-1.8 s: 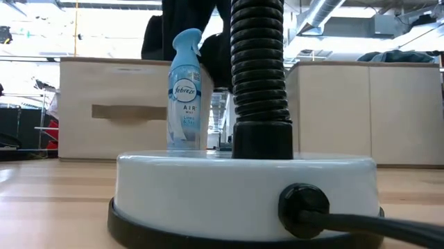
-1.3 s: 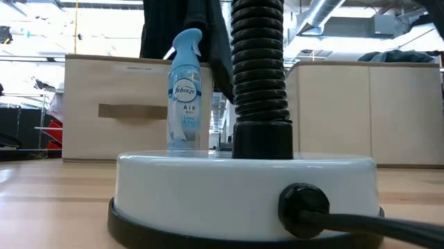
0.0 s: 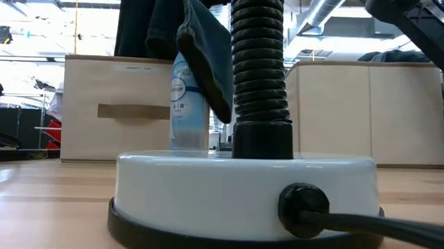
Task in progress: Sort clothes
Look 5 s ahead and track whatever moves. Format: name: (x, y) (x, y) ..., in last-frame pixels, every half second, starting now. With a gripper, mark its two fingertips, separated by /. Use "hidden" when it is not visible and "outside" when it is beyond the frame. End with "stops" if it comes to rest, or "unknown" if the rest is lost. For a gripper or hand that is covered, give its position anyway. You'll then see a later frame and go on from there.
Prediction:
dark blue jeans: (176, 43) (179, 41) (177, 42) (178, 47) (183, 68) (183, 69) (183, 69) (184, 71) (184, 69) (170, 44) (155, 34)
robot's left gripper: outside outside outside outside (122, 19)/outside outside outside stops
robot's right gripper: outside/(172, 5) outside outside outside outside/(204, 7) outside/(207, 10) outside/(205, 17) (185, 28)/(197, 45) (184, 38)/(184, 38) outside outside

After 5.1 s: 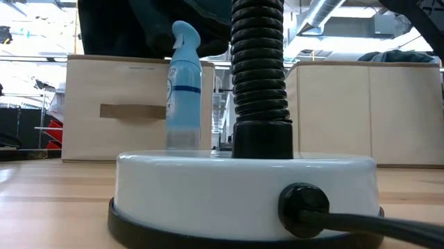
dark blue jeans: (153, 33) (153, 36) (165, 54) (168, 53) (166, 50) (172, 58) (169, 54) (172, 61) stops
robot's left gripper: outside outside outside outside outside outside outside outside outside (166, 16)/outside (175, 28)/(182, 9)
robot's right gripper: outside outside (161, 10)/(163, 14) outside/(167, 5) outside outside outside outside outside (232, 4)/(236, 13) (259, 26)/(264, 32)

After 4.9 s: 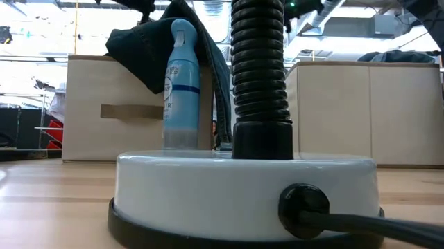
dark blue jeans: (172, 61) (172, 61) (172, 61) (172, 61) (172, 61) (172, 61) (168, 68) (165, 59) (154, 52) stops
robot's left gripper: (174, 26)/(181, 7) (172, 31)/(178, 13) (170, 33)/(176, 15) (174, 15)/outside outside outside outside outside outside outside outside
robot's right gripper: (253, 22)/(259, 29) (273, 31)/(279, 34) (260, 32)/(265, 38) outside/(230, 3) outside outside/(191, 4) (164, 15)/(174, 29) outside outside outside (173, 5)/(182, 25)

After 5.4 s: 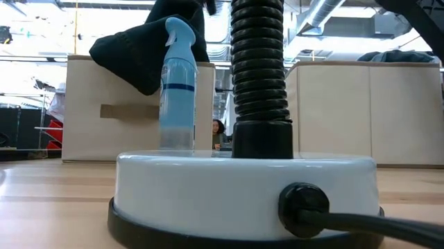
dark blue jeans: (154, 51) (158, 58) (153, 51) (157, 55) (159, 50) (162, 51) (164, 54) (166, 54) (165, 56) (165, 59) (164, 61)
robot's left gripper: outside outside outside outside outside outside outside outside outside (144, 23)/(144, 1) (155, 50)/(154, 35)
robot's right gripper: outside/(170, 1) (182, 38)/(194, 50) outside (175, 11)/(187, 22) outside outside/(180, 4) outside outside/(196, 7) outside outside outside

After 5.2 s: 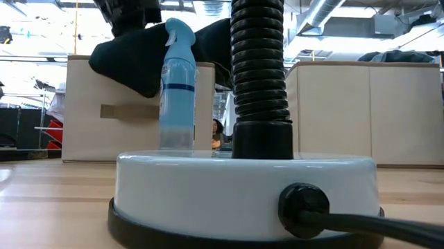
dark blue jeans: (164, 62) (165, 61) (168, 53) (171, 64) (175, 76) (176, 79) (176, 79) (175, 75) (174, 69) (172, 75) (172, 80)
beige fabric bin with handle: (139, 109) (142, 105) (149, 101) (149, 109) stops
robot's left gripper: (155, 65)/(152, 50) (153, 64)/(153, 62) (158, 34)/(158, 29) (151, 49)/(152, 49) (137, 93)/(146, 91) (184, 39)/(191, 24) (212, 53)/(216, 36) (208, 64)/(211, 57) (169, 39)/(169, 39) (116, 85)/(117, 84) (129, 99)/(130, 98)

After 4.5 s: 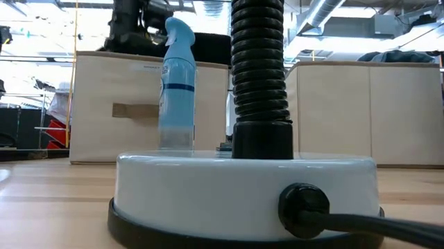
dark blue jeans: (172, 75) (172, 80) (172, 80) (172, 82) (171, 90) (167, 94) stops
robot's left gripper: (116, 85)/(117, 84) (129, 99)/(130, 98) (144, 41)/(153, 31) (204, 40)/(206, 36) (180, 87)/(180, 87) (139, 111)/(139, 111) (139, 126)/(141, 126) (164, 61)/(172, 54) outside outside (123, 8)/(123, 8)

